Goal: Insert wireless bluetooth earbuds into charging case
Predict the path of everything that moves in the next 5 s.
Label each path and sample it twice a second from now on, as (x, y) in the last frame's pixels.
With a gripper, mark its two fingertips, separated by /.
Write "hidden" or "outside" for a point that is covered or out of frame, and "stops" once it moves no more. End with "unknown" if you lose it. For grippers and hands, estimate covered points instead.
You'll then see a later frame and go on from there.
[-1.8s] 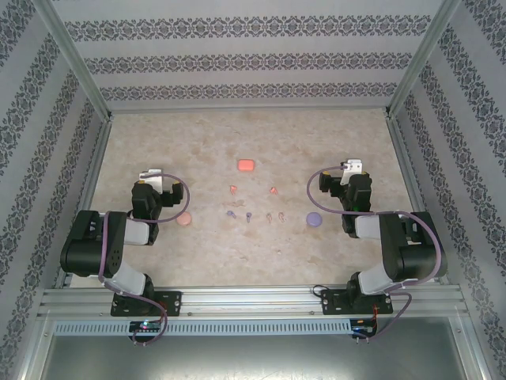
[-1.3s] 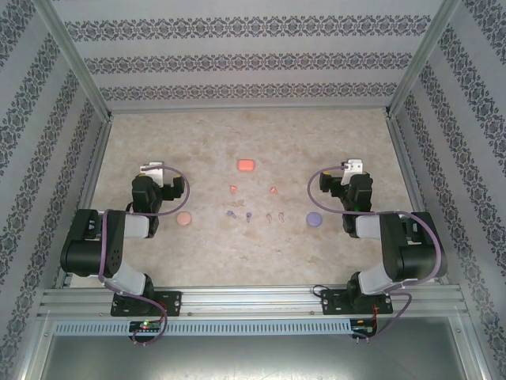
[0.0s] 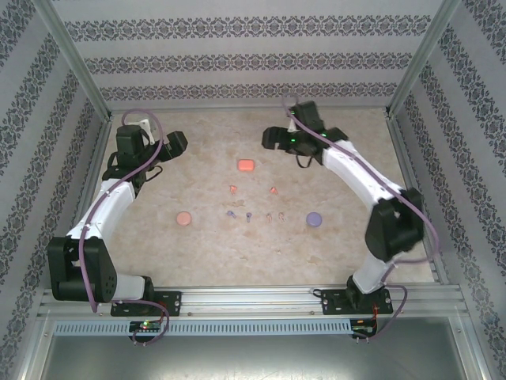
coral charging case: (246, 165) (246, 165) (246, 165) (246, 165) (246, 165) (246, 165) (246, 165) (250, 159) (256, 149) (258, 143) (259, 144)
robot's left gripper: (160, 144)/(183, 135) (160, 159)/(179, 143) (163, 164)/(181, 147) (166, 166)/(183, 149) (166, 167)/(184, 149) (167, 167)/(184, 149) (168, 167)/(185, 150) (192, 168)/(209, 154) (219, 157)/(234, 149) (245, 151)/(255, 148) (253, 149)/(261, 146)
robot's right gripper: (267, 139)/(290, 142) (235, 154)/(257, 154) (238, 157)/(259, 159) (237, 162)/(256, 163) (235, 165)/(252, 166) (236, 164)/(253, 165) (237, 164)/(252, 165) (245, 149)/(259, 153) (255, 134)/(265, 146) stops

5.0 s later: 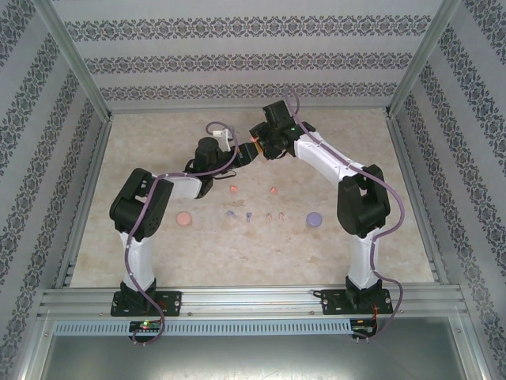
coral charging case: (259, 144) (259, 144) (259, 144) (259, 143) (257, 144) (259, 147) (259, 147) (259, 144) (258, 136) (258, 130) (259, 130)
robot's left gripper: (253, 149)/(260, 146) (256, 144)/(262, 142) (259, 143)/(262, 142) (260, 143)/(262, 143) (257, 144)/(259, 144) (260, 148)/(262, 148) (259, 149)/(261, 149) (258, 144)/(260, 144) (258, 137)/(259, 137) (258, 130)/(259, 130) (261, 131)/(261, 130)
robot's right gripper: (254, 134)/(262, 148) (254, 135)/(262, 148) (254, 135)/(262, 148) (259, 122)/(271, 142) (283, 122)/(298, 133) (268, 141)/(278, 143) (261, 146)/(270, 147) (274, 155)/(282, 158) (274, 144)/(279, 151) (268, 136)/(270, 143) (266, 130)/(267, 136)

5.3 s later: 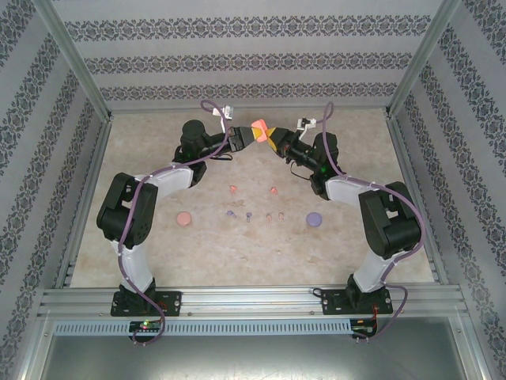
coral charging case: (259, 131) (262, 125) (268, 127) (275, 130) (275, 134) (268, 139) (264, 142) (263, 143) (263, 144) (259, 142) (246, 135)
robot's left gripper: (261, 131)/(262, 131) (262, 132)/(265, 132) (253, 131)/(264, 133) (254, 124)/(264, 131) (257, 135)/(265, 139) (259, 140)/(265, 143) (260, 143)/(264, 145) (260, 144)/(264, 146) (261, 147)/(263, 148) (258, 150)/(260, 151) (246, 135)/(249, 137)
robot's right gripper: (267, 131)/(267, 133) (269, 129)/(269, 130) (283, 118)/(283, 118) (286, 127)/(287, 127) (284, 131)/(284, 132) (270, 139)/(270, 139) (268, 141)/(268, 141) (267, 142)/(268, 142) (266, 143)/(267, 143) (281, 124)/(287, 129) (285, 121)/(305, 124)

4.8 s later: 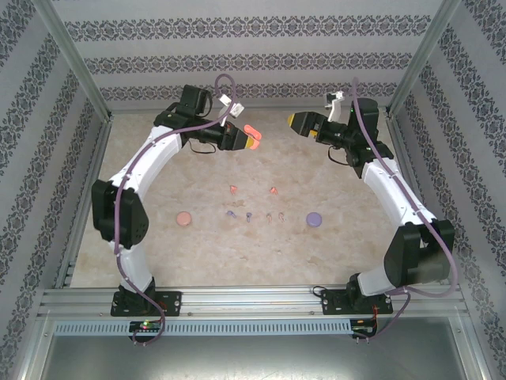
coral charging case: (251, 137) (236, 132) (216, 132) (195, 126) (182, 123) (180, 125) (180, 128) (179, 130) (179, 130) (180, 130) (185, 130)
robot's left gripper: (251, 140)/(253, 142) (237, 135)/(240, 138) (219, 134)/(223, 137) (196, 126)/(202, 127) (183, 123)/(189, 123) (181, 126)/(187, 126) (181, 129)/(187, 129) stops
robot's right gripper: (288, 119)/(301, 123) (290, 135)/(317, 138) (271, 160)/(295, 163) (236, 172)/(256, 174) (228, 181)/(242, 181) (227, 183)/(238, 184) (227, 184)/(238, 186) (228, 185)/(237, 186) (230, 186)/(237, 186) (234, 182)/(239, 183) (240, 165)/(245, 166)

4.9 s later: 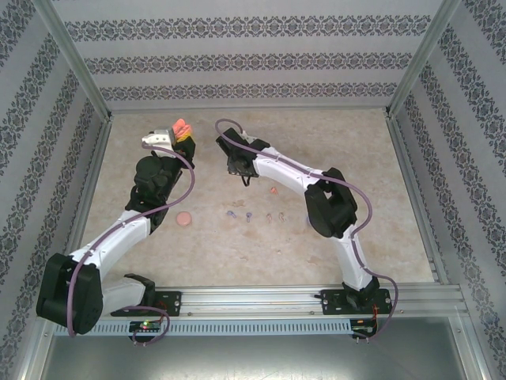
coral charging case: (182, 129) (198, 135) (213, 139) (225, 125) (234, 112) (236, 110) (238, 113) (240, 115) (241, 114) (243, 114) (245, 115)
robot's left gripper: (184, 131)/(189, 131) (201, 137)/(206, 138) (214, 140)/(218, 142) (228, 125)/(233, 129) (235, 112)/(241, 115) (239, 110)/(244, 114) (245, 114)/(250, 118) (247, 113)/(252, 117) stops
robot's right gripper: (239, 166)/(244, 167) (249, 165)/(255, 166) (258, 131)/(264, 132) (261, 100)/(266, 101) (259, 94)/(264, 96) (248, 93)/(253, 96) (245, 97)/(250, 99) (244, 101)/(249, 103) (244, 102)/(249, 104) (244, 106)/(249, 107) (245, 109)/(250, 110)

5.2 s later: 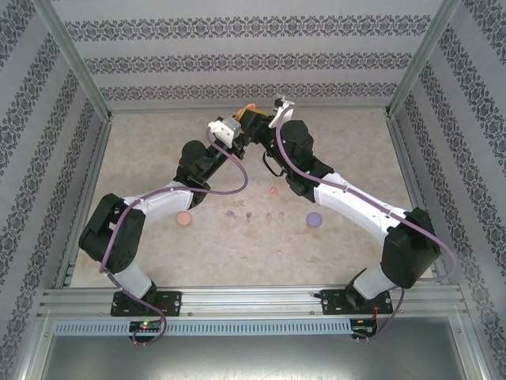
coral charging case: (247, 115) (244, 113) (234, 111) (228, 116) (222, 122) (218, 127) stops
coral earbud: hidden hidden (231, 116) (226, 122) (221, 128) (217, 132) stops
robot's left gripper: (250, 116)/(255, 120) (249, 115)/(254, 119) (237, 111)/(242, 114) (224, 123)/(230, 127) (220, 128)/(226, 131) stops
robot's right gripper: (243, 109)/(251, 110) (245, 105)/(259, 109) (282, 96)/(294, 105) (270, 145)/(286, 152) (261, 175)/(277, 169) (265, 192)/(277, 184) (265, 190)/(276, 183) (266, 192)/(276, 186) stops

